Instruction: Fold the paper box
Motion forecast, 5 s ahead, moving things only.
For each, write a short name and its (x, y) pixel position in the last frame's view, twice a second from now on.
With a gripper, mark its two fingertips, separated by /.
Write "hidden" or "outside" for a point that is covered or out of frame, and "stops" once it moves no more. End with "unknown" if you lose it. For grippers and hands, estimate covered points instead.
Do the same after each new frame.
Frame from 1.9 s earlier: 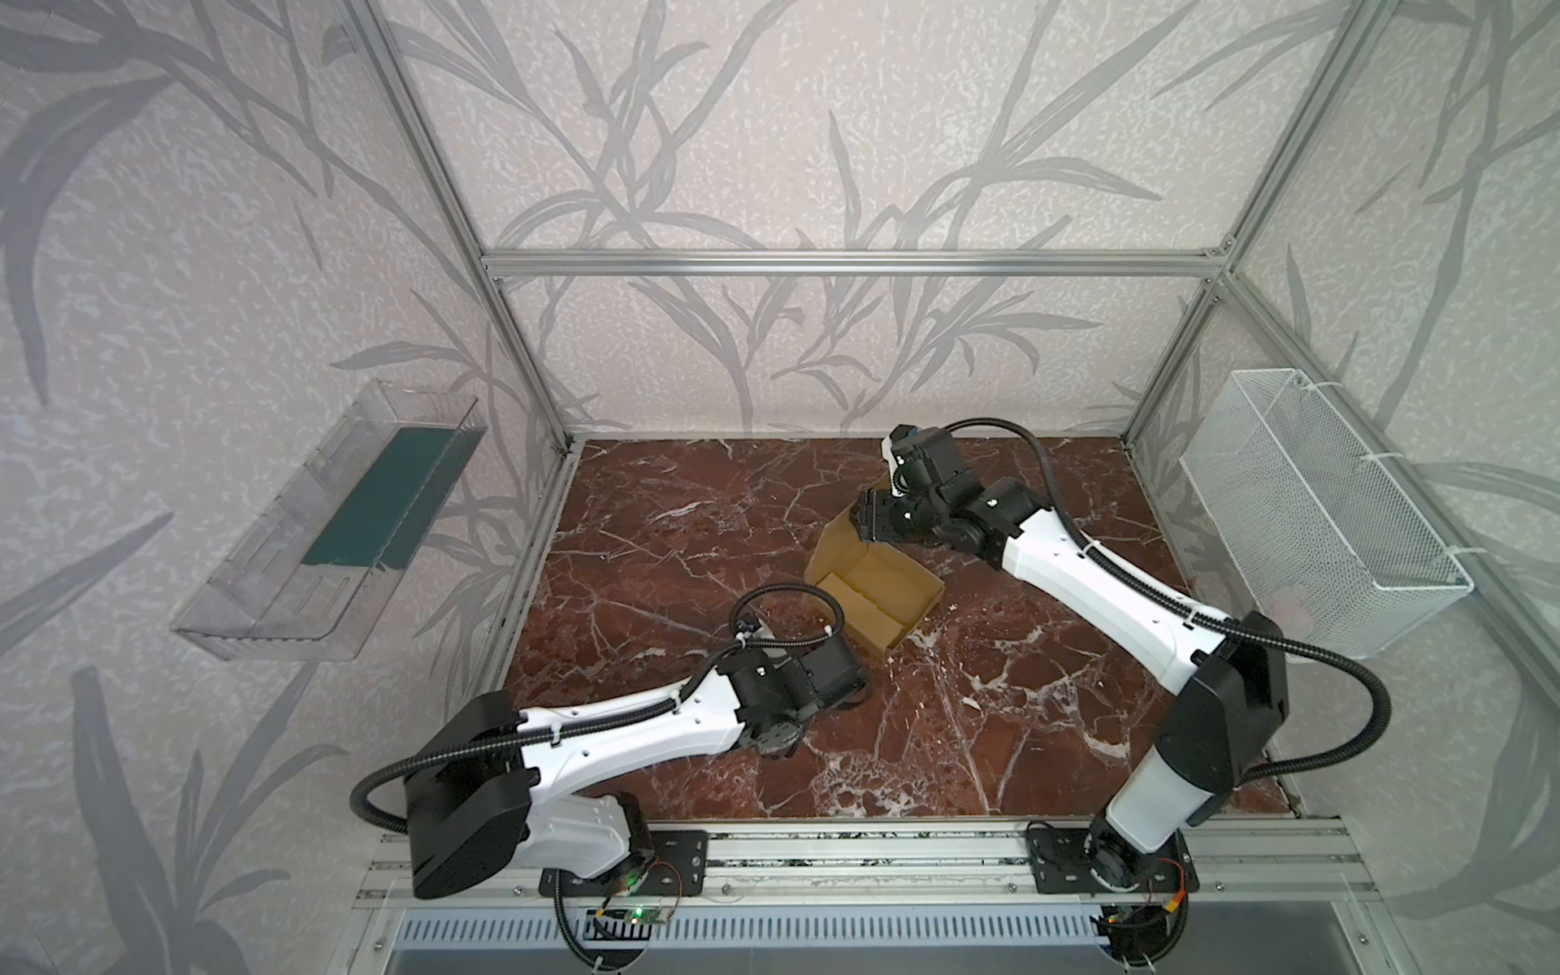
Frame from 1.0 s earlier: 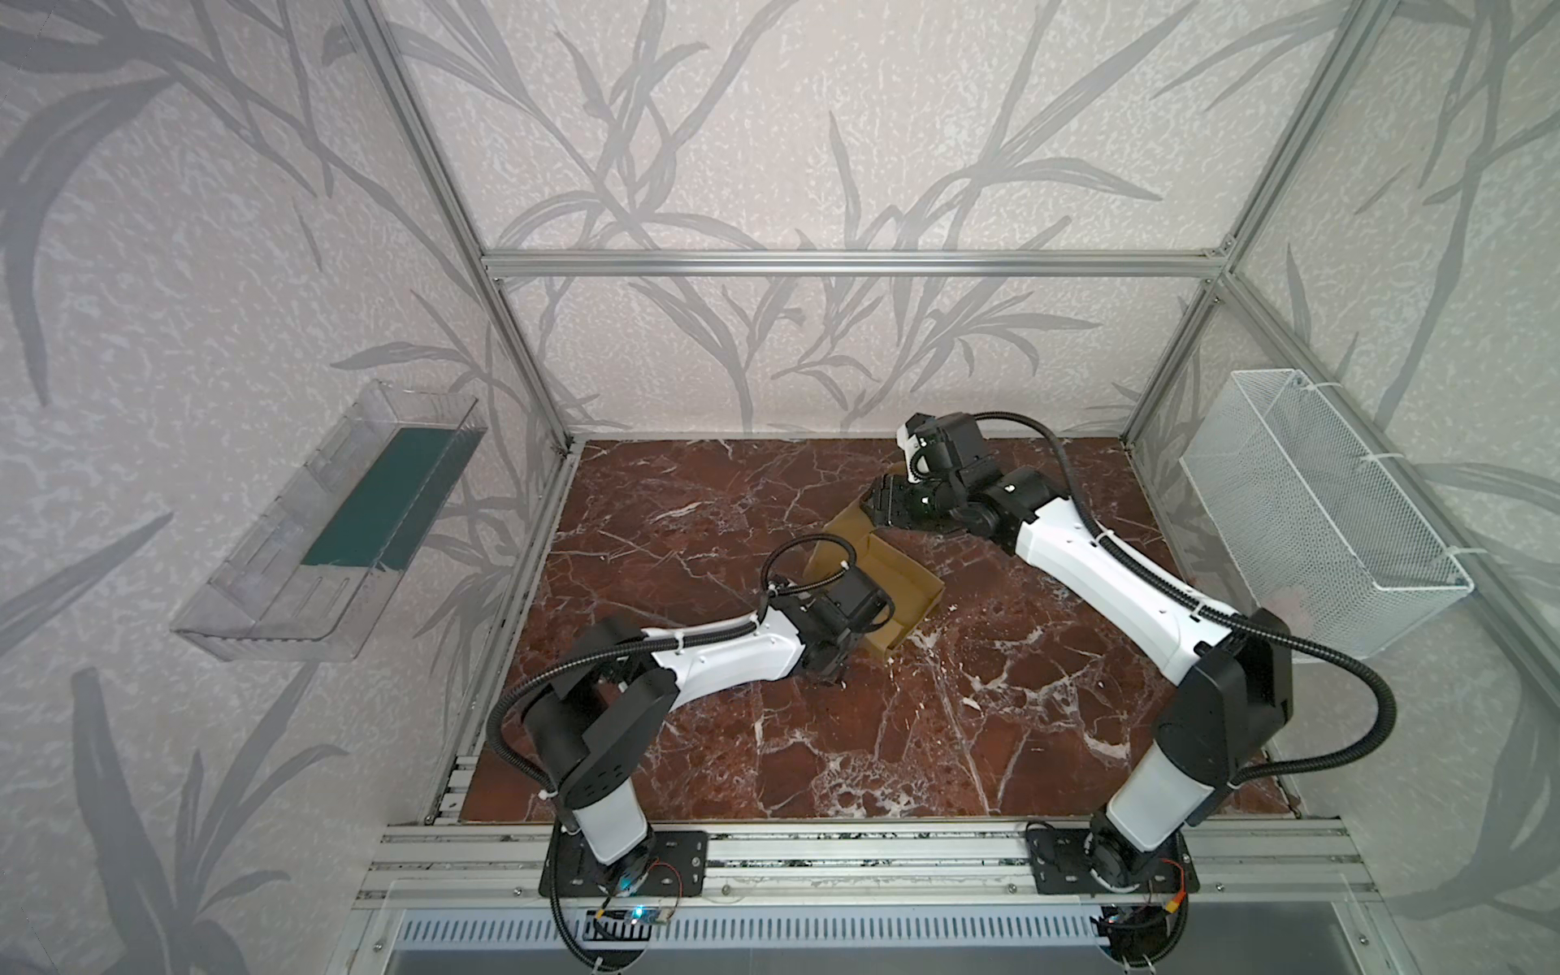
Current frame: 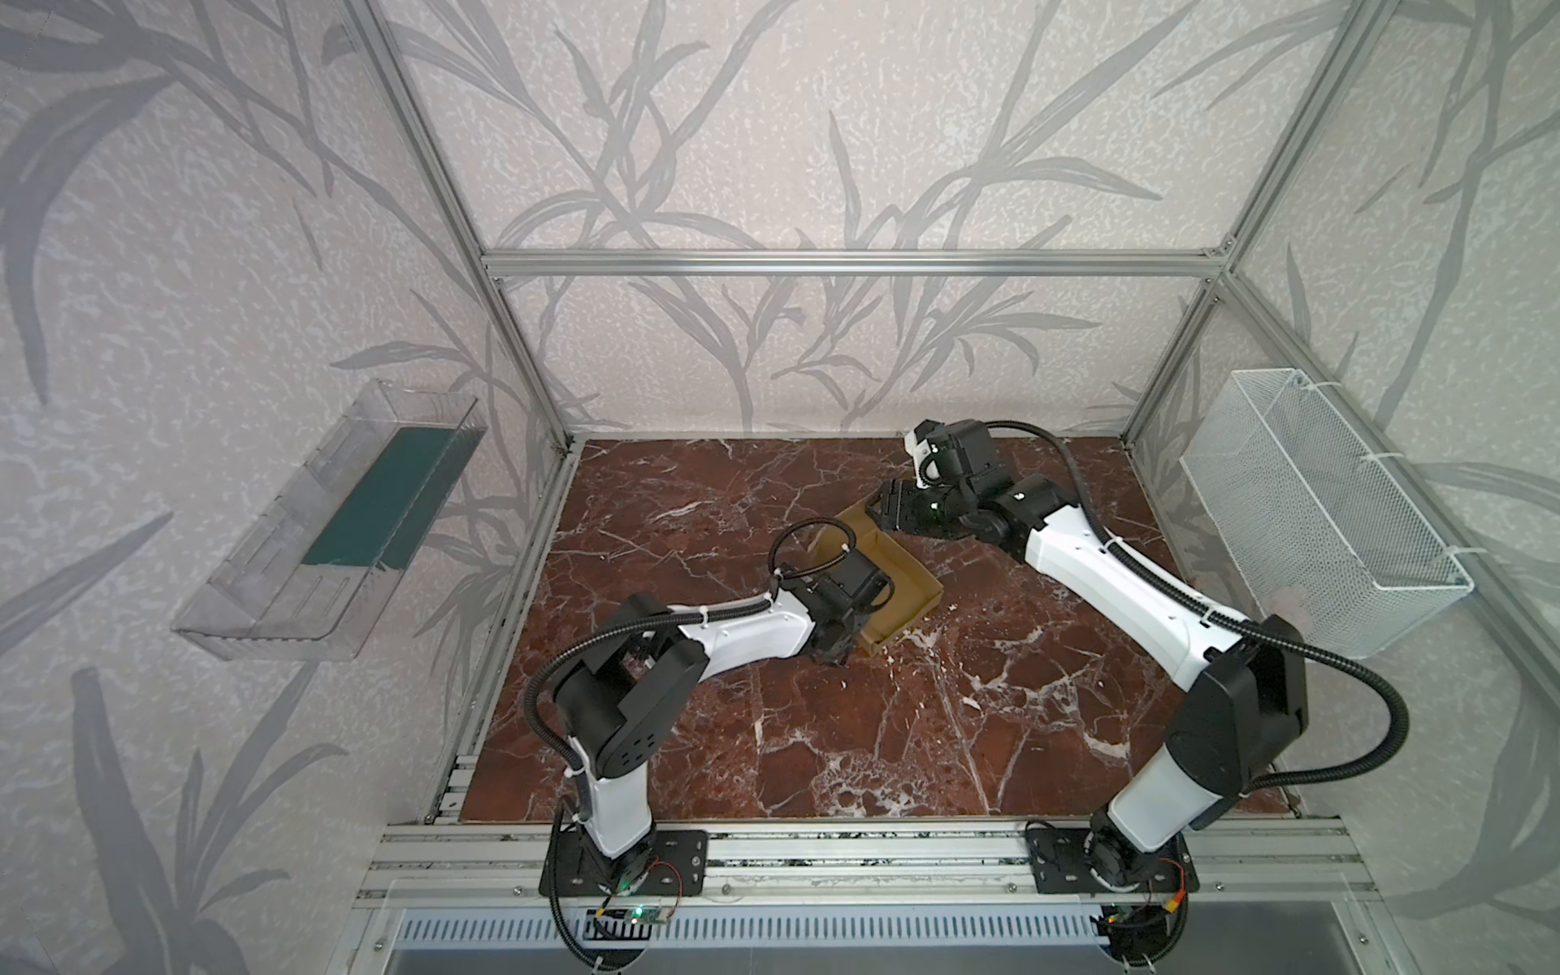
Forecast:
brown cardboard box: (873, 578) (870, 573) (863, 568) (838, 570) (841, 619) (861, 655) stops
robot's left gripper: (839, 626)/(850, 612) (840, 619)/(845, 613) (836, 618)/(836, 618) (817, 614)/(817, 614) (804, 629)/(804, 629) (831, 649)/(831, 649) stops
robot's right gripper: (865, 506)/(897, 511) (872, 504)/(902, 510) (901, 500)/(932, 505) (989, 553)/(1018, 559) (962, 602)/(981, 609) (921, 618)/(935, 630) (887, 653)/(900, 664) (880, 670)/(892, 678) (901, 660)/(914, 669) (887, 663)/(898, 670) (902, 660)/(915, 666)

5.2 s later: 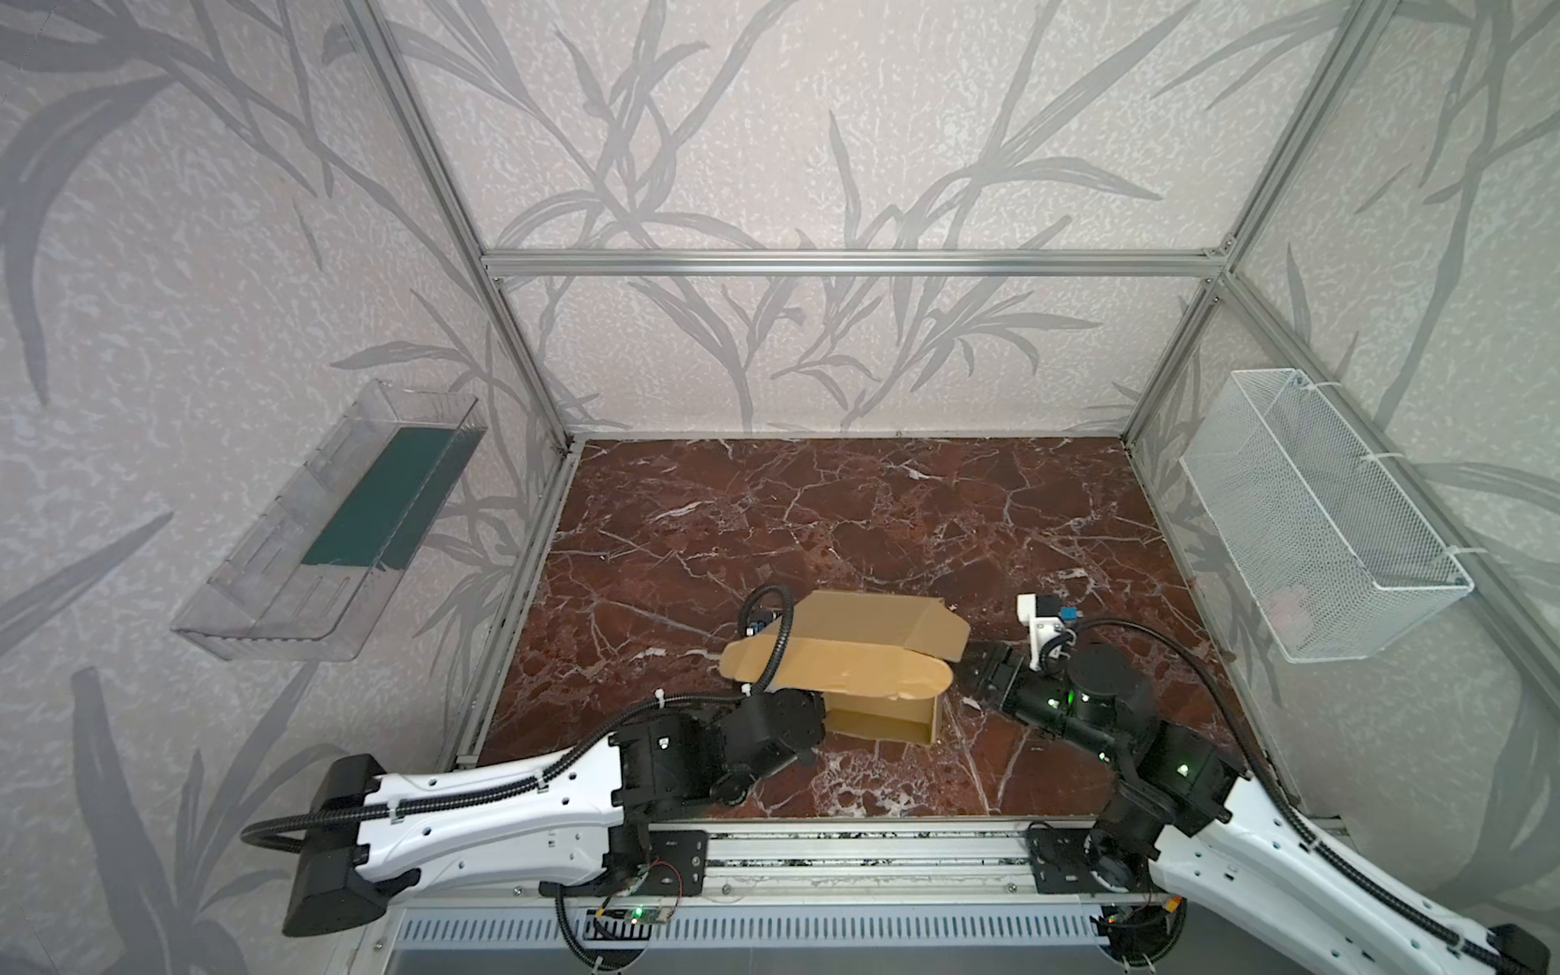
brown cardboard box: (856, 663) (828, 698) stops
robot's left gripper: (816, 665)/(816, 665) (763, 717)/(763, 717) (758, 738)/(758, 738) (757, 724)/(782, 722) (737, 682)/(783, 677) (722, 668)/(769, 675) (736, 676)/(774, 687) stops
robot's right gripper: (940, 648)/(956, 660) (999, 637)/(1017, 659) (981, 645)/(999, 665) (974, 645)/(992, 665) (958, 650)/(978, 664) (920, 653)/(940, 652) (910, 662)/(927, 651) (899, 658)/(910, 646) (891, 659)/(900, 648) (894, 653)/(898, 648) (897, 648)/(897, 648)

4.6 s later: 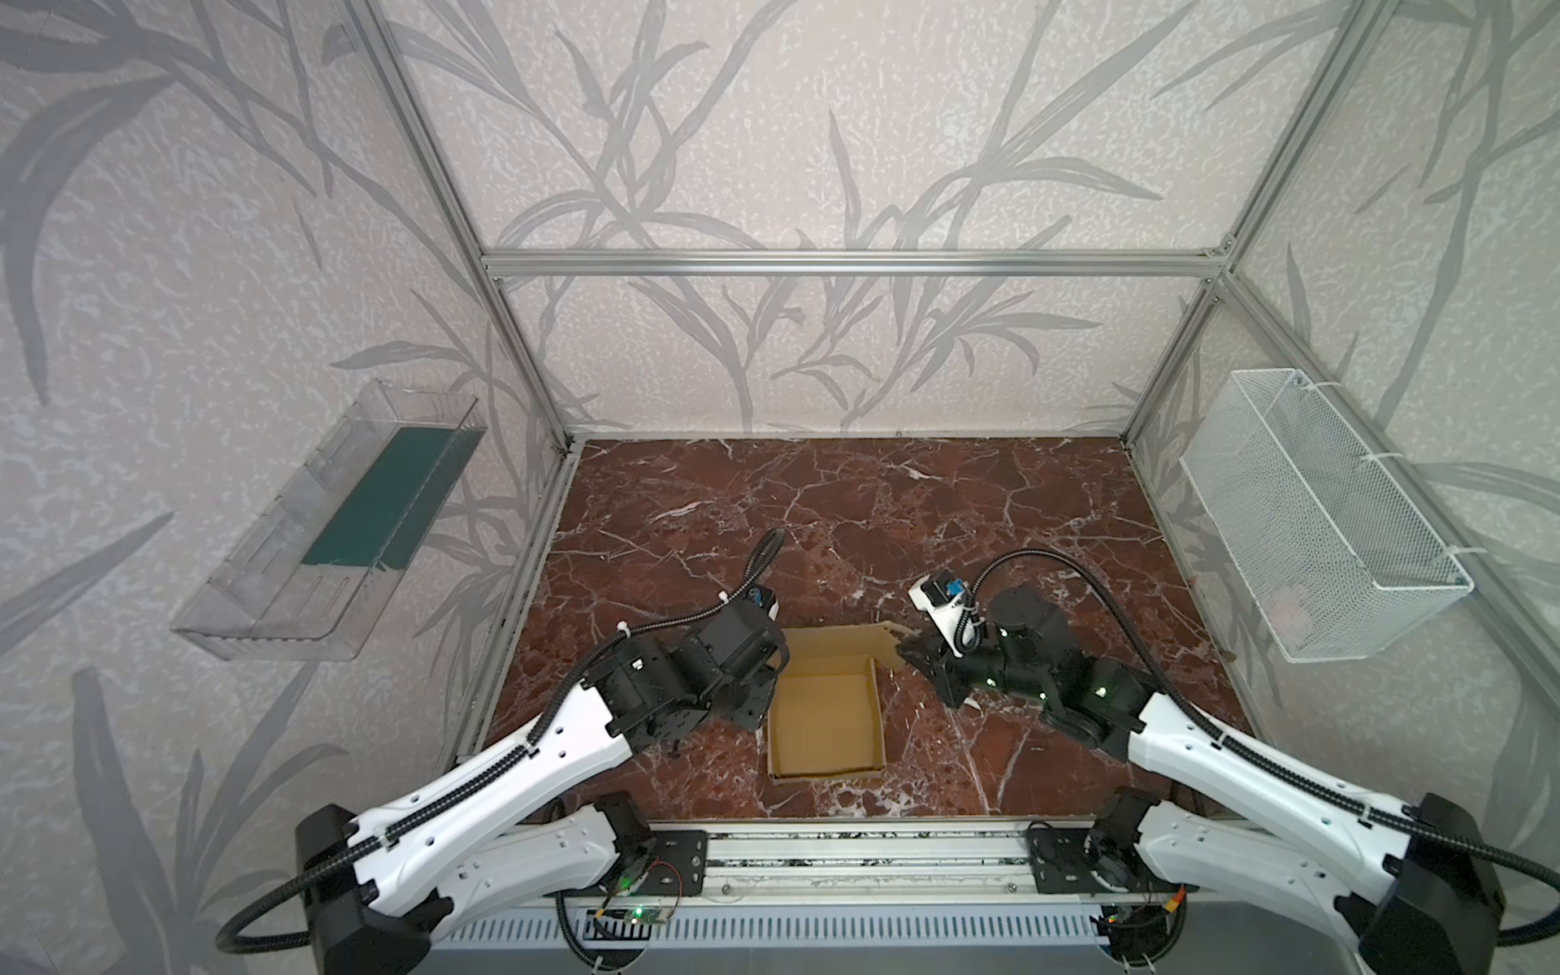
brown cardboard box: (824, 700) (831, 697) (831, 695) (829, 695) (830, 681) (837, 656) (838, 637) stops
robot's left gripper: (744, 676)/(768, 686) (743, 670)/(766, 680) (753, 659)/(767, 665) (758, 659)/(763, 662) (761, 650)/(761, 650) (775, 633)/(775, 633) (787, 608)/(787, 608) (789, 616)/(789, 616) stops
robot's right gripper: (895, 651)/(898, 647) (897, 647)/(897, 647) (896, 646)/(896, 646) (895, 645)/(895, 645) (896, 639)/(896, 639) (896, 604)/(896, 604) (896, 592)/(896, 592) (893, 590)/(893, 590) (886, 593)/(886, 593) (885, 605)/(885, 605) (885, 607)/(885, 607)

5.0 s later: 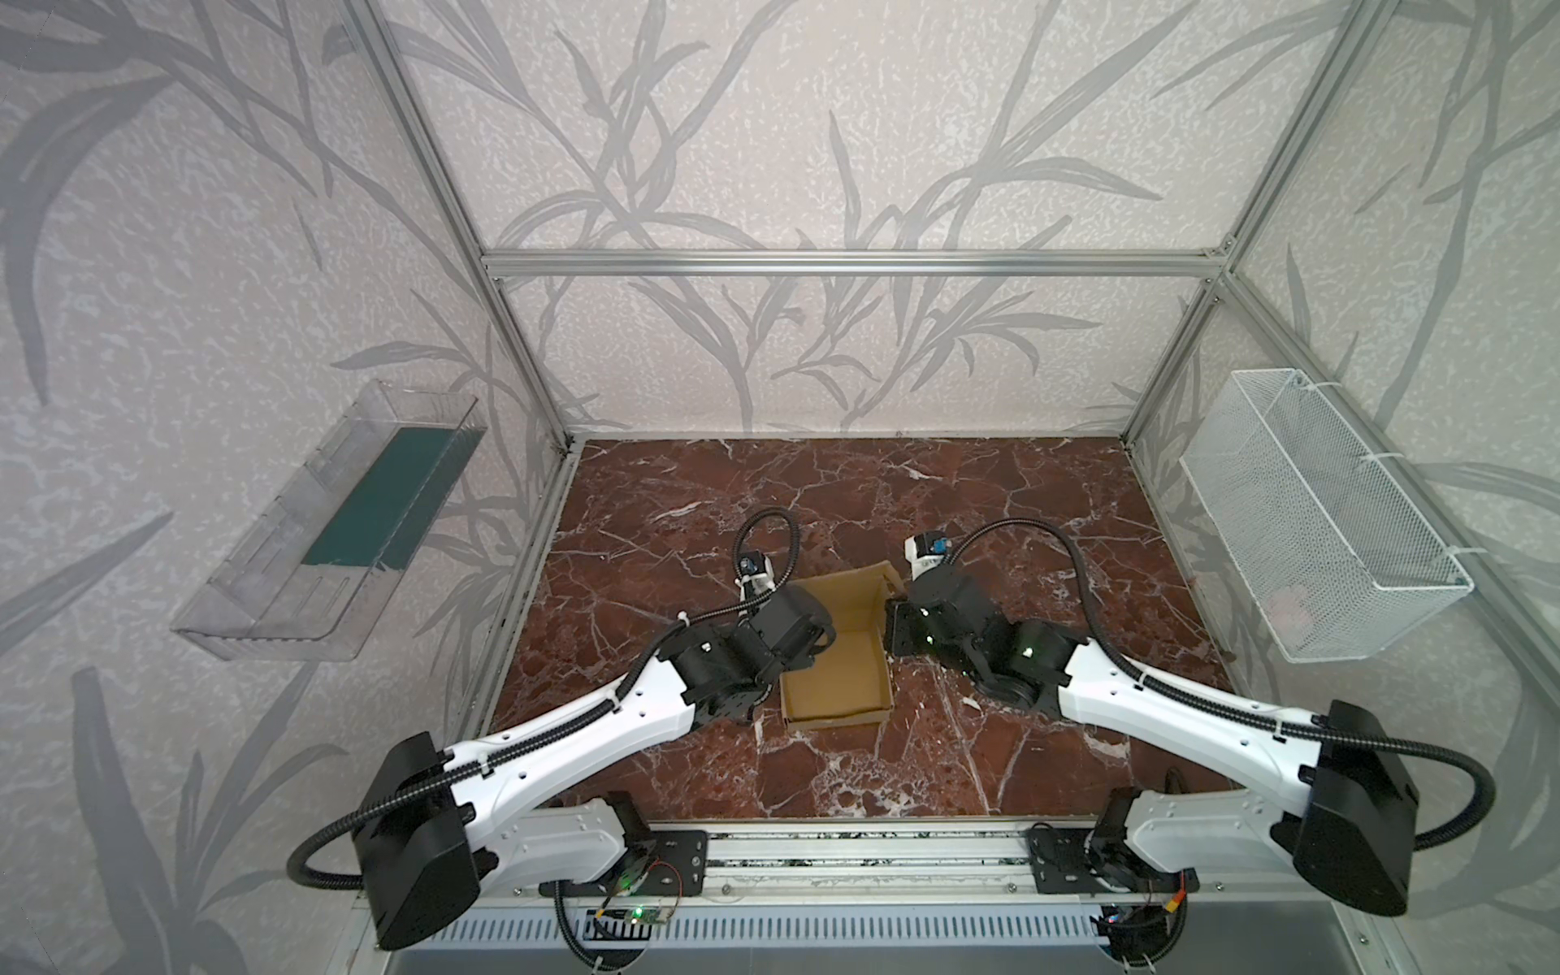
brown cardboard box: (836, 643) (834, 648) (831, 653) (824, 663) (819, 670) (816, 674) (811, 679) (810, 682) (817, 679) (824, 673) (829, 671)
robot's left gripper: (784, 626)/(784, 626) (782, 632)/(782, 632) (779, 636)/(780, 636) (771, 646)/(771, 646) (766, 656)/(766, 656) (765, 662)/(765, 662) (760, 676)/(761, 676) (759, 690)/(759, 690) (742, 707)/(764, 702) (725, 695)/(783, 682) (707, 664)/(775, 653)
robot's right gripper: (885, 607)/(885, 607) (882, 612)/(882, 612) (877, 620)/(877, 620) (870, 634)/(870, 634) (866, 643)/(866, 643) (862, 648)/(862, 648) (858, 664)/(858, 664) (859, 681)/(860, 681) (869, 697)/(869, 697) (874, 693)/(874, 693) (870, 693)/(889, 692)

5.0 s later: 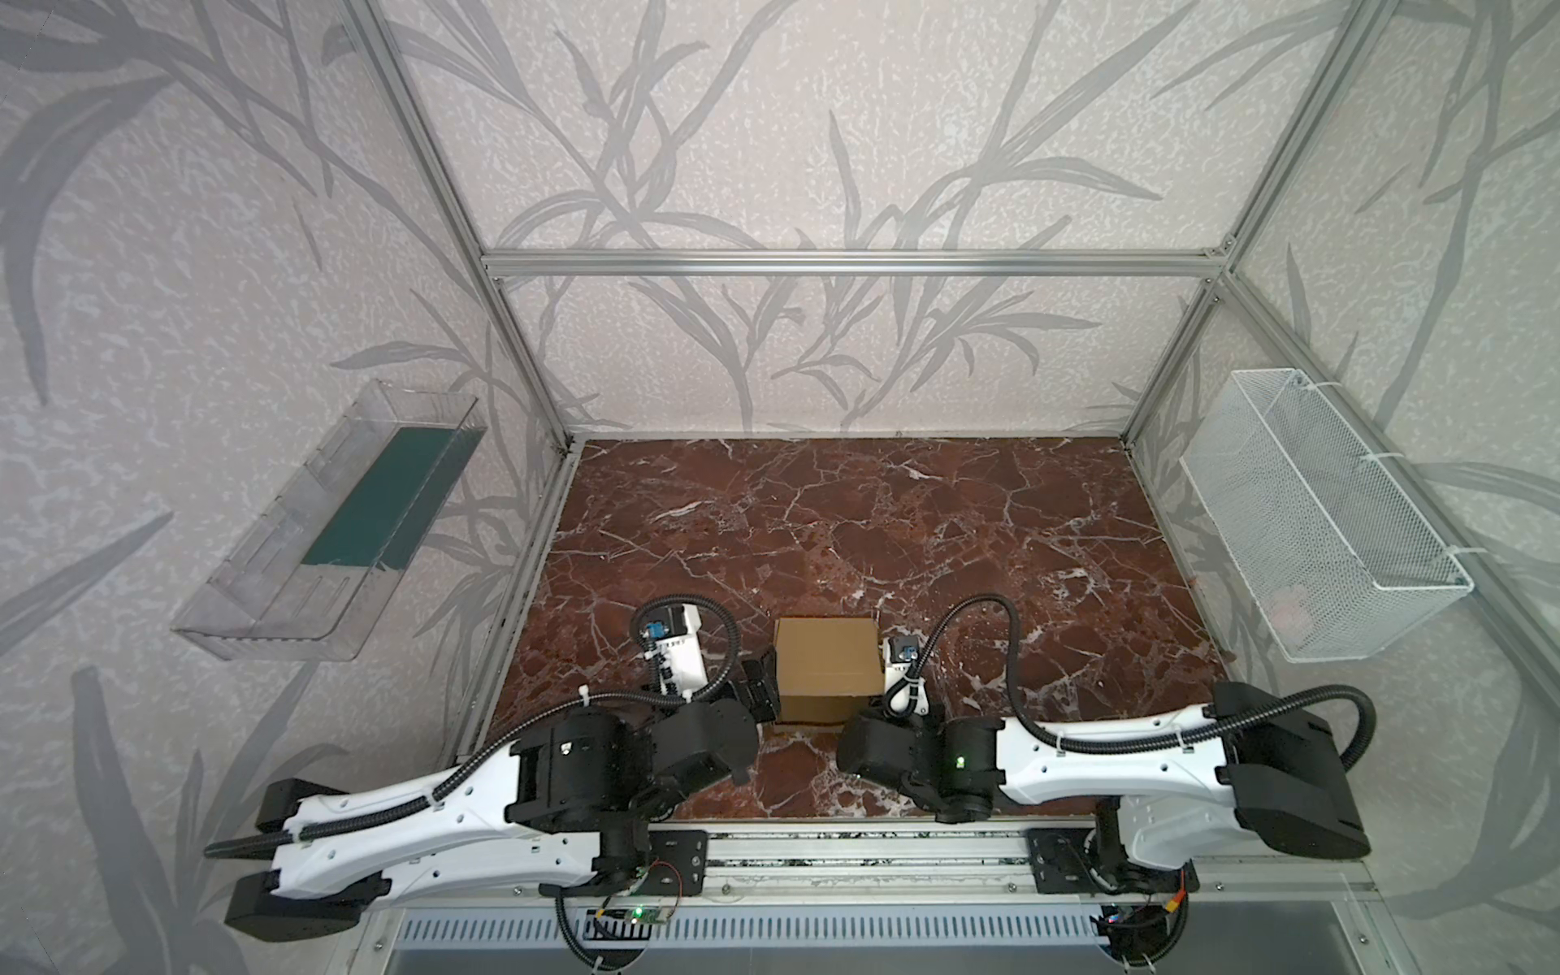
brown cardboard box: (829, 670) (827, 674) (826, 675) (825, 679) (824, 684) (824, 686) (824, 687) (824, 687) (827, 681) (837, 661) (843, 643)
robot's left gripper: (706, 665)/(774, 653) (711, 647)/(776, 632) (727, 662)/(789, 649) (725, 705)/(783, 692) (726, 729)/(780, 713) (725, 726)/(781, 709) (740, 687)/(795, 673) (769, 673)/(820, 661) (773, 676)/(822, 663) (784, 670)/(831, 654) (800, 633)/(847, 616)
robot's right gripper: (871, 693)/(887, 691) (876, 714)/(911, 707) (920, 714)/(955, 704) (880, 692)/(913, 682) (859, 715)/(891, 705) (862, 712)/(893, 705) (865, 693)/(892, 687) (858, 687)/(882, 682) (857, 682)/(879, 679) (856, 667)/(877, 666) (866, 621)/(887, 623)

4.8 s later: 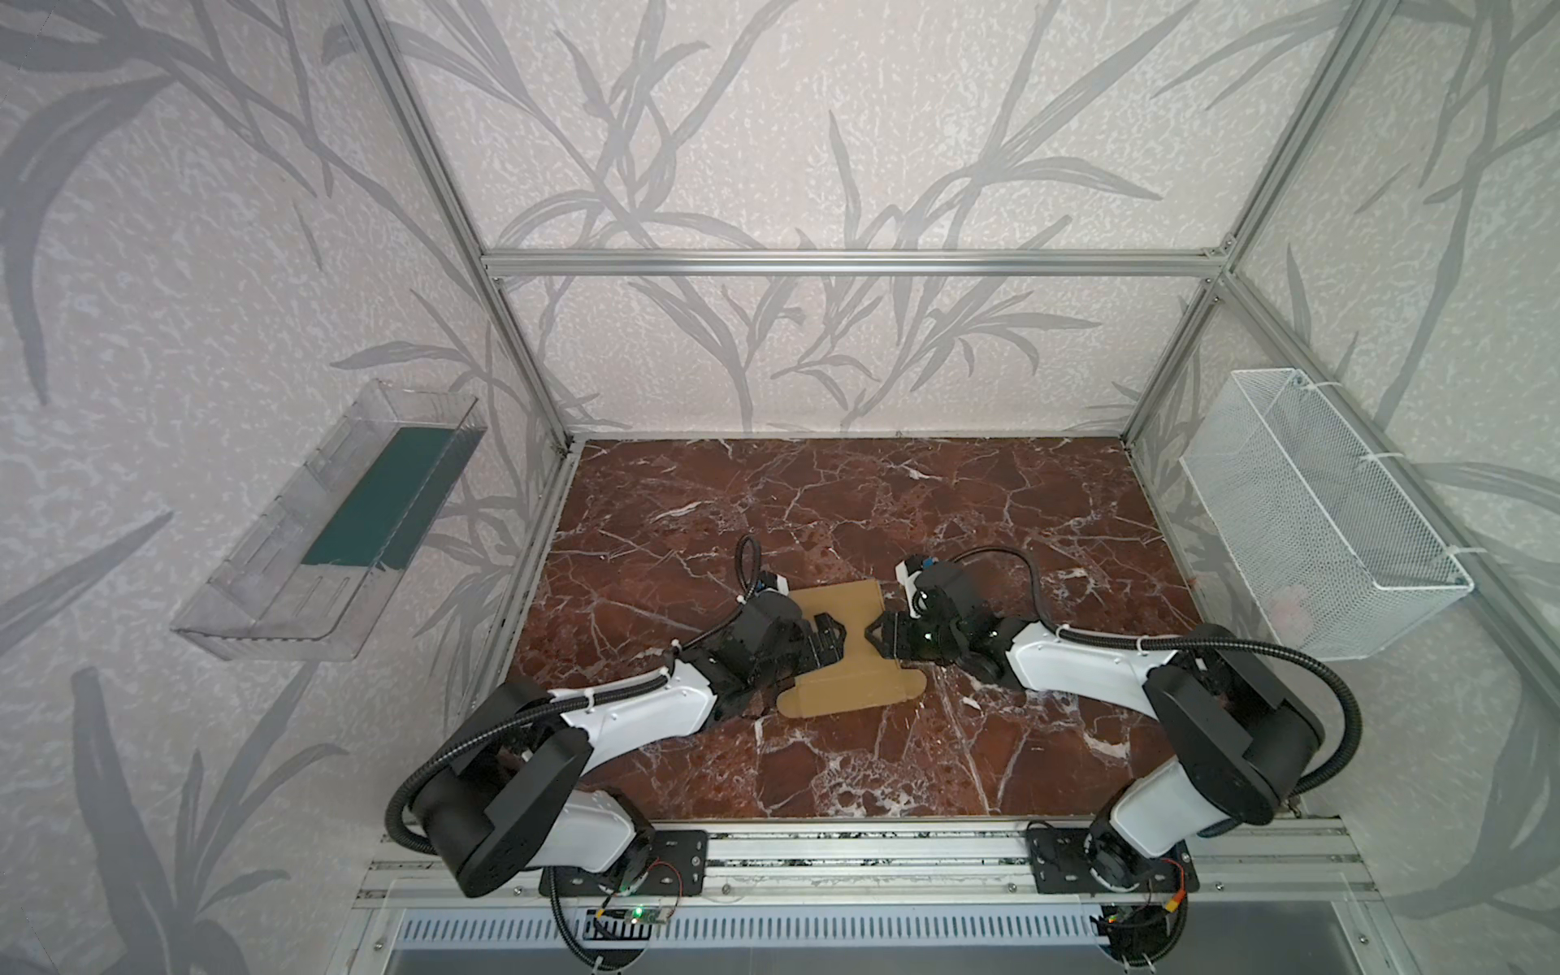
brown cardboard box: (843, 648) (843, 632) (843, 622) stops
robot's left gripper: (797, 649)/(845, 632) (791, 607)/(839, 590) (768, 634)/(816, 614) (771, 648)/(818, 626) (783, 650)/(828, 627) (794, 658)/(839, 635) (798, 661)/(842, 637) stops
robot's right gripper: (863, 635)/(884, 636) (869, 604)/(896, 603) (892, 632)/(919, 631) (888, 651)/(914, 651) (878, 658)/(904, 657) (873, 663)/(896, 663) (874, 661)/(894, 661) stops

